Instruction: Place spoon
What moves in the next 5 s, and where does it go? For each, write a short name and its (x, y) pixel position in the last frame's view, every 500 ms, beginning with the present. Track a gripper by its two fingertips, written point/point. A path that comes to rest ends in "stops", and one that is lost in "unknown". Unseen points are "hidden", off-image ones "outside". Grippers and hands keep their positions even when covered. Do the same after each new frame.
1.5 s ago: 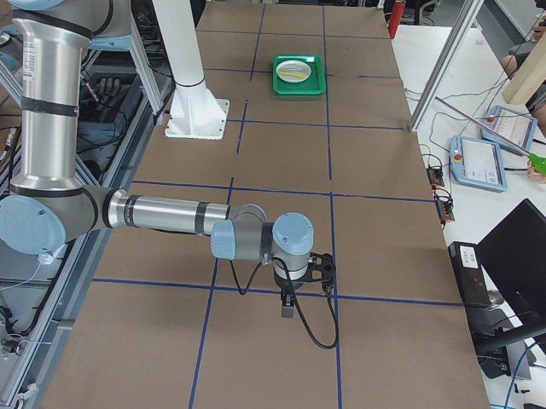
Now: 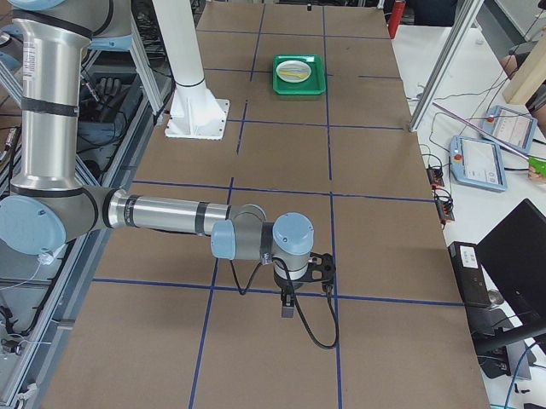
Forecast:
yellow plastic spoon: (293, 74) (293, 74) (293, 74) (293, 74) (293, 74) (293, 74) (293, 72) (295, 69) (297, 65) (304, 55) (302, 67)
reacher stick with green handle: (485, 134) (485, 134) (484, 136) (483, 139) (482, 142) (481, 143) (480, 144) stops
right gripper: (309, 11)/(309, 9) (306, 40)/(306, 36) (302, 54)/(302, 50) (298, 66)/(298, 63) (294, 77)/(294, 73) (294, 77)/(294, 74) (294, 75)/(294, 72) (295, 71)/(295, 69) (296, 66)/(296, 65) (302, 56)/(302, 55) (301, 69)/(301, 67)

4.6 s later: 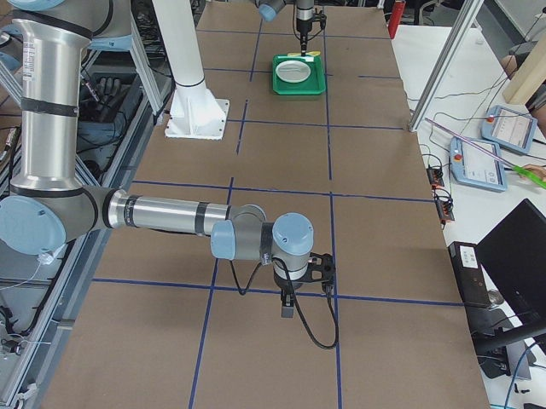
yellow plastic spoon: (305, 54) (301, 68) (300, 78) (299, 85) stops
right gripper: (303, 55)/(303, 54) (300, 70)/(300, 68) (299, 80)/(299, 78) (298, 87)/(298, 85) (298, 85)/(298, 81) (303, 62)/(303, 59) (309, 37)/(309, 34) (315, 11)/(315, 9) outside outside outside

